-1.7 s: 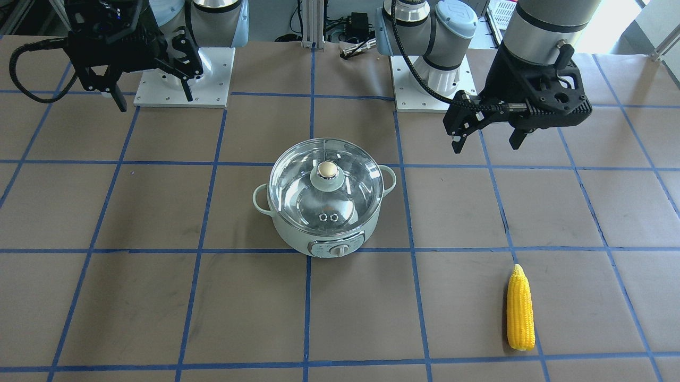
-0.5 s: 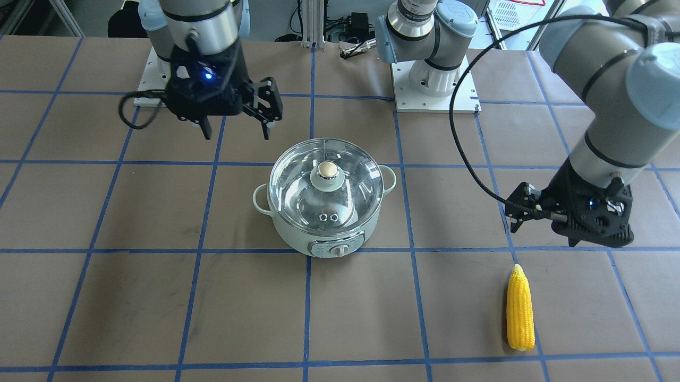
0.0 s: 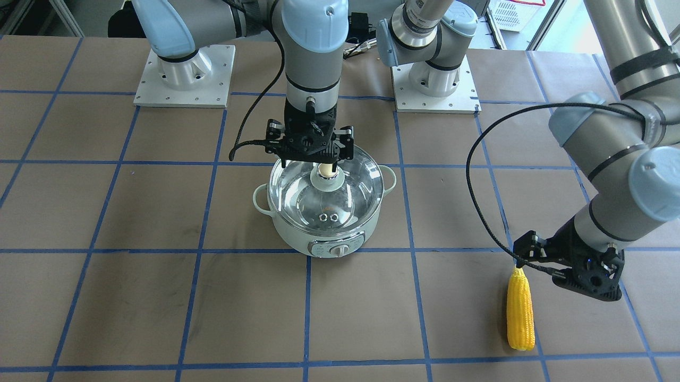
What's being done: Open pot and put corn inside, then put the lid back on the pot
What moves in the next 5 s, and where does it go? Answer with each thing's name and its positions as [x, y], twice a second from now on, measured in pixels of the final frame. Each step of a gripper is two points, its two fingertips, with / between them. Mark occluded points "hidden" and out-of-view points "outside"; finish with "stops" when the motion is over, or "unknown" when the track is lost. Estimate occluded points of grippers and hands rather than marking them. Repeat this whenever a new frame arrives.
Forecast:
glass pot lid with knob: [325, 185] [325, 185] [325, 185] [324, 187] [296, 188] [214, 188] [149, 189] [127, 190] [130, 189] stops
yellow corn cob: [520, 308] [520, 308] [520, 308] [521, 307] [513, 295] [487, 261] [426, 227] [353, 202] [335, 192] [328, 193] [325, 198]
robot's left gripper: [566, 278]/[520, 264] [550, 305]/[508, 289] [541, 308]/[501, 293] [537, 308]/[500, 294] [532, 297]/[513, 292] [523, 256]/[502, 254] [424, 219]/[408, 218] [345, 181]/[330, 178] [339, 169]/[326, 166] [338, 173]/[324, 170] [356, 174]/[315, 165]
robot's right gripper: [330, 172]/[284, 167] [345, 181]/[302, 176] [345, 184]/[304, 179] [336, 183]/[313, 181] [332, 180]/[309, 177] [251, 177]/[225, 177] [144, 180]/[115, 182] [132, 180]/[103, 183] stops

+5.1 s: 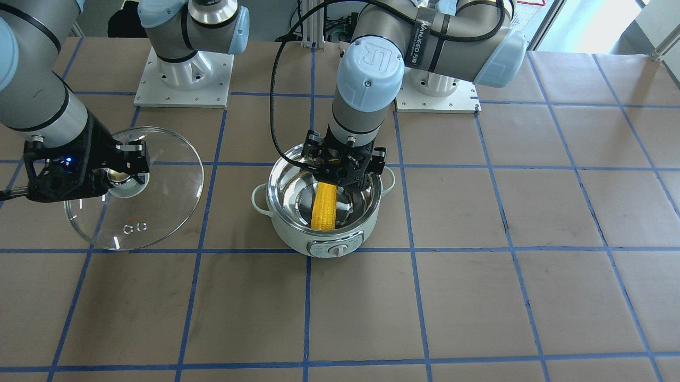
glass pot lid with knob: [134, 189] [191, 182] [257, 180] [309, 183] [325, 186] stops
robot's left gripper: [360, 175]/[318, 165] [434, 196]/[387, 188] [502, 207]/[453, 199] [547, 197]/[496, 193] [555, 170]/[505, 175] [544, 142]/[492, 147] [516, 128]/[461, 130] stops
robot's right gripper: [138, 179]/[109, 182] [188, 174]/[160, 175] [267, 170]/[241, 169] [324, 173]/[299, 172] [338, 176]/[316, 174] [338, 180]/[316, 178] [338, 182]/[316, 180] [339, 183]/[316, 182] [338, 183]/[315, 182] [337, 184]/[313, 183] [336, 184]/[291, 183]

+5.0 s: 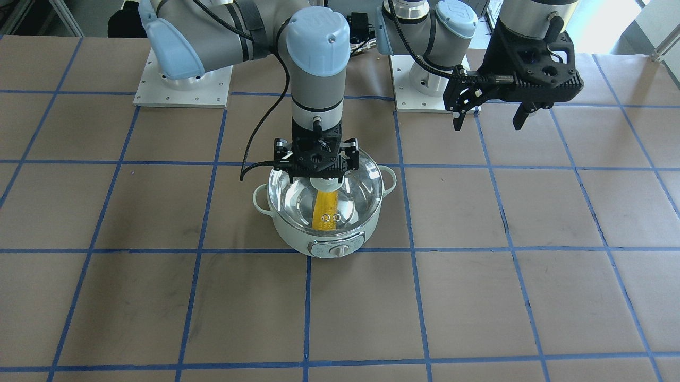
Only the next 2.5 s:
robot's left gripper: [512, 127]/[458, 129] [512, 128]/[458, 129] [511, 128]/[457, 129] [499, 132]/[446, 131] stops
robot's right gripper: [336, 184]/[292, 183] [248, 147]/[193, 151] [184, 103]/[122, 109] stops

